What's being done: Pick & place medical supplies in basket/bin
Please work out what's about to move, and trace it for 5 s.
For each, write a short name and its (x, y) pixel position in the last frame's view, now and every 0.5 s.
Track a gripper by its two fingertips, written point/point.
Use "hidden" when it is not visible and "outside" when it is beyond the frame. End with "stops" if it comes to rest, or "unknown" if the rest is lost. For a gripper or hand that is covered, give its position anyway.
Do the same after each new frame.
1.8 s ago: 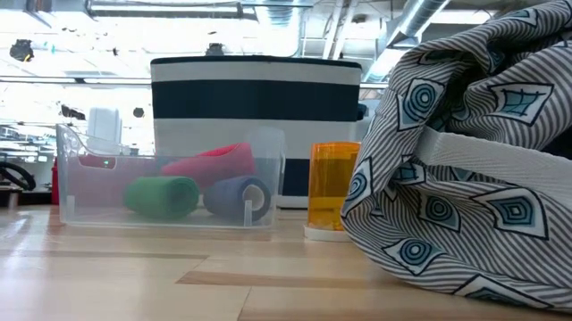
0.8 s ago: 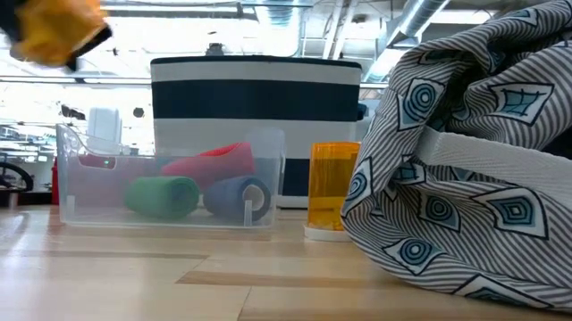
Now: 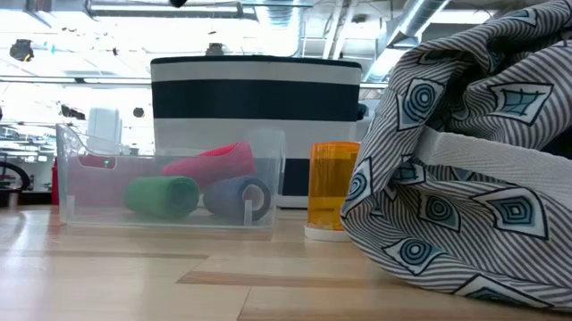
left gripper: (179, 5)/(179, 0) outside outside outside outside outside outside (197, 0)/(201, 17) (193, 4)/(198, 26) (187, 10)/(192, 42) (190, 9)/(193, 42)

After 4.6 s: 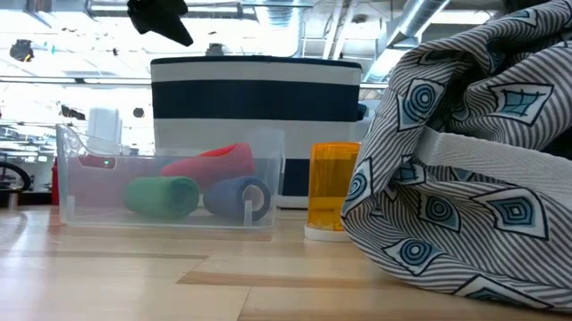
left gripper: (186, 12)/(190, 45) (191, 9)/(194, 42) (196, 6)/(198, 39) (192, 3)/(194, 33) (181, 1)/(184, 25) (177, 0)/(181, 20) (178, 0)/(181, 19) (180, 0)/(183, 14) (184, 0)/(188, 16) stops

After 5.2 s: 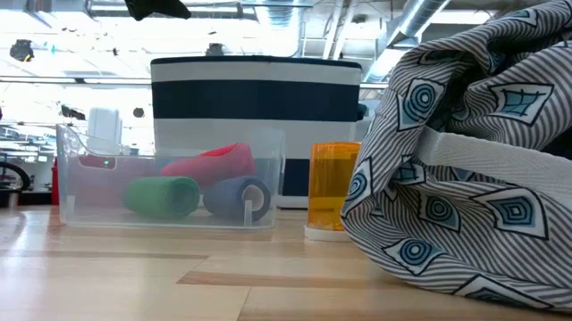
left gripper: (186, 0)/(189, 18) (186, 0)/(190, 18) (188, 0)/(191, 17) (190, 0)/(194, 16) (190, 0)/(194, 16) (188, 0)/(191, 19) (164, 0)/(168, 16) (119, 2)/(143, 7) outside outside outside
right gripper: outside outside outside outside outside outside (425, 35)/(429, 58) (367, 64)/(375, 88) (344, 92)/(356, 106) (335, 118)/(348, 120) (327, 139)/(341, 133)

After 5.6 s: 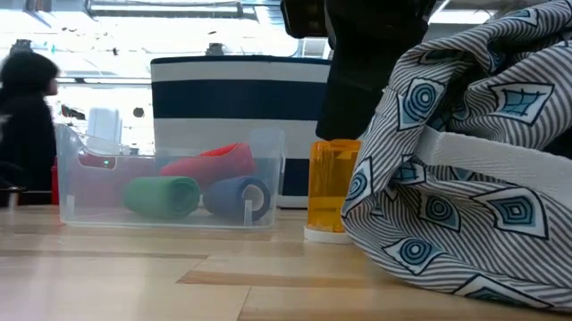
orange pill bottle with white cap: (334, 192) (334, 192) (334, 192) (334, 192) (335, 191) (338, 186) (343, 159) hidden hidden hidden hidden
right gripper: (324, 138)/(339, 148) (326, 142)/(341, 152) (329, 144)/(342, 152) (332, 146)/(343, 153) (335, 147)/(344, 153) (337, 144)/(346, 150) (338, 125)/(348, 130) (364, 119)/(373, 125) (395, 115)/(404, 122) (429, 112)/(438, 120) (468, 112)/(477, 118)

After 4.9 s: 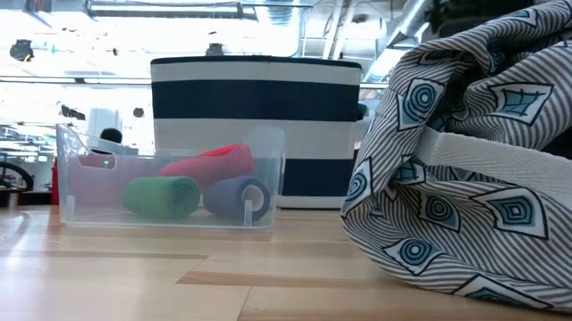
left gripper: outside outside outside outside (184, 0)/(188, 2) (196, 0)/(199, 2) outside outside outside outside outside
right gripper: (465, 111)/(474, 118) (483, 114)/(492, 119) (500, 116)/(509, 121) (484, 120)/(494, 125) (475, 120)/(486, 125) (471, 125)/(482, 129) (453, 137)/(465, 141) (435, 149)/(448, 152) (430, 158)/(444, 161) (444, 164)/(457, 167) (450, 171)/(463, 174)

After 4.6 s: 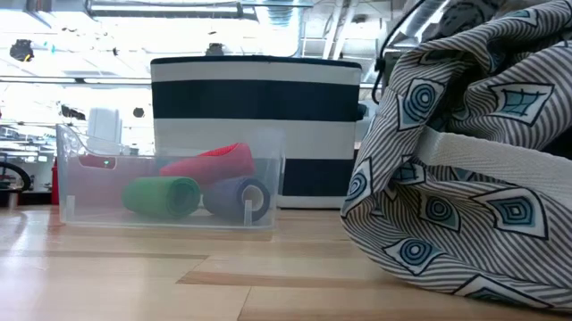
right gripper: (447, 165)/(460, 168) (451, 172)/(464, 175) (451, 174)/(465, 177) (451, 174)/(465, 177) (451, 174)/(465, 177) (448, 173)/(468, 176) (447, 171)/(469, 173) (447, 154)/(469, 158) (474, 111)/(496, 116) outside outside

